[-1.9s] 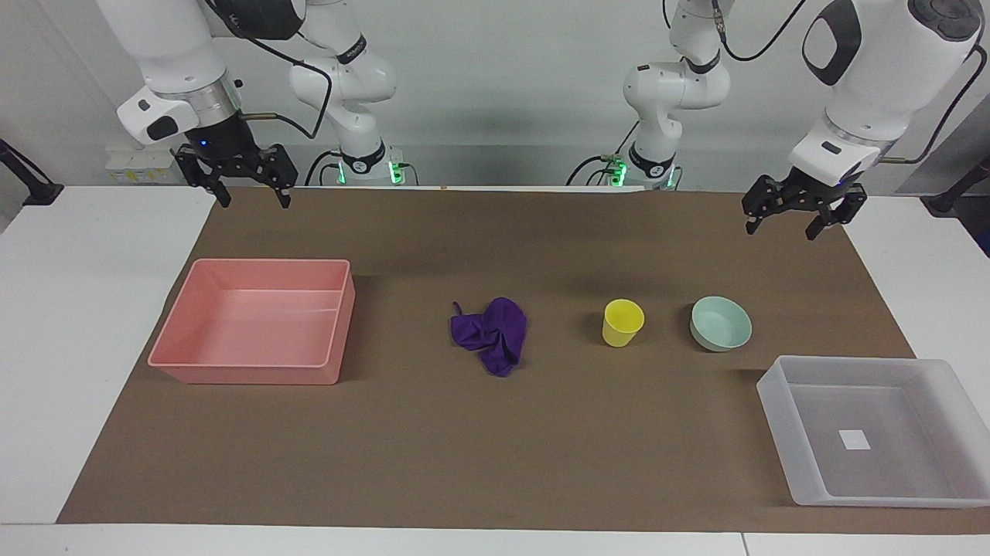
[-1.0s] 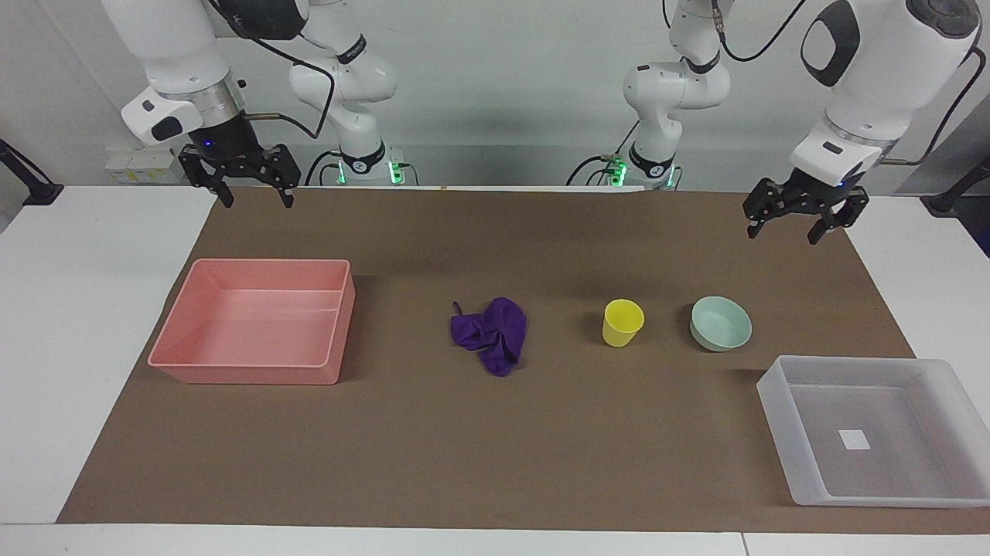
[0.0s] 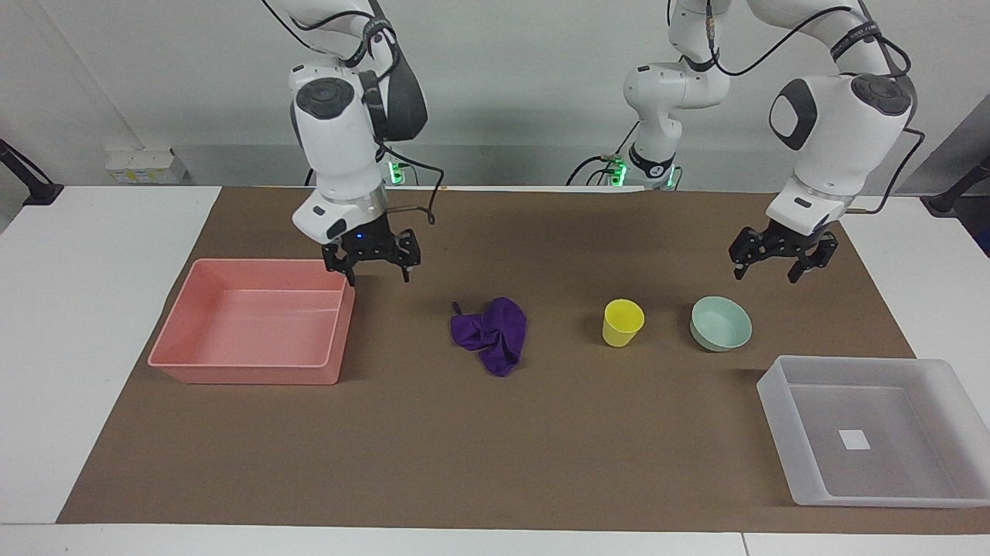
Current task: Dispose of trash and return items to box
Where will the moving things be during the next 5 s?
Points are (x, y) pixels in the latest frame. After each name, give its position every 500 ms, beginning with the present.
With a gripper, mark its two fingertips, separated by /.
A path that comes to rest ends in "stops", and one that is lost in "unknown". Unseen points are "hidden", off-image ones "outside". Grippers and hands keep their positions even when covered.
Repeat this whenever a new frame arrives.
purple cloth: (490, 335) (490, 335) (490, 337) (487, 338) (484, 338) (446, 320) (364, 307) (267, 320) (261, 325) (267, 331) (268, 332)
pale green bowl: (721, 324) (721, 324) (721, 324) (718, 324) (713, 324) (747, 340) (802, 368) (860, 413) (859, 433) stops
robot's left gripper: (738, 291)/(785, 292) (739, 320)/(783, 320) (723, 327)/(763, 326) (728, 329)/(744, 328) (747, 332)/(748, 331) (798, 346)/(800, 346) (871, 386)/(873, 386) (908, 424)/(909, 423) (880, 428)/(882, 427) (876, 420)/(886, 416) (870, 401)/(910, 388)
robot's right gripper: (388, 310)/(435, 306) (462, 331)/(505, 328) (472, 335)/(514, 332) (482, 340)/(500, 338) (482, 333)/(487, 332) (425, 301)/(430, 301) (289, 311)/(296, 311) (253, 329)/(259, 328) (266, 330)/(273, 329) (240, 329)/(285, 327) (270, 316)/(319, 317)

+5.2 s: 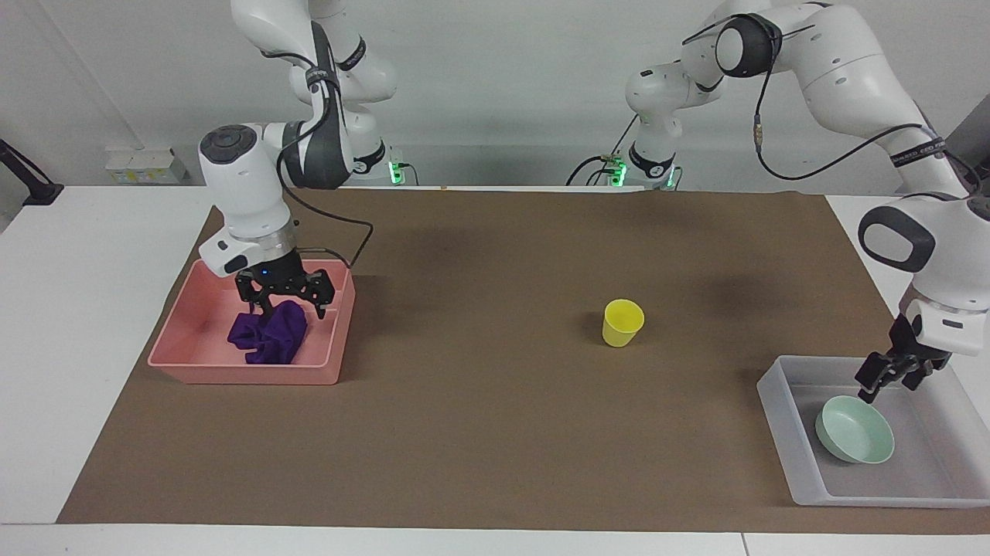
yellow cup: (622, 323) (622, 323) (622, 323) (622, 323) (622, 323) (639, 327) (715, 345) (826, 383) (870, 420) (863, 425) (866, 428)
robot's left gripper: (857, 376)/(901, 367) (744, 337)/(791, 338) (679, 333)/(725, 338) (631, 316)/(674, 323) (637, 326)/(653, 328) (694, 336)/(695, 336) (827, 356)/(828, 355) (896, 389)/(897, 388) (885, 413)/(886, 412) (873, 414)/(898, 404) (828, 359)/(879, 357)
robot's right gripper: (264, 296)/(315, 298) (221, 229)/(277, 234) (201, 180)/(256, 186) (213, 187)/(268, 193) (218, 184)/(272, 189) (219, 184)/(273, 188) (219, 183)/(273, 187) (216, 178)/(271, 182) stops

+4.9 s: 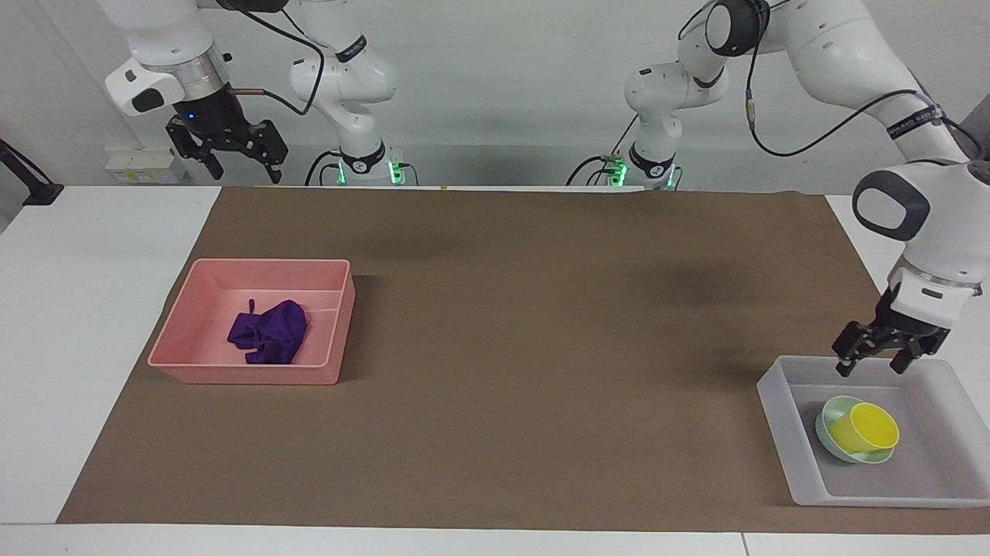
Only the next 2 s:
robot's left gripper: (847, 373)/(896, 369) (756, 297)/(810, 304) (743, 249)/(800, 258) (743, 236)/(799, 245) (744, 237)/(799, 243)

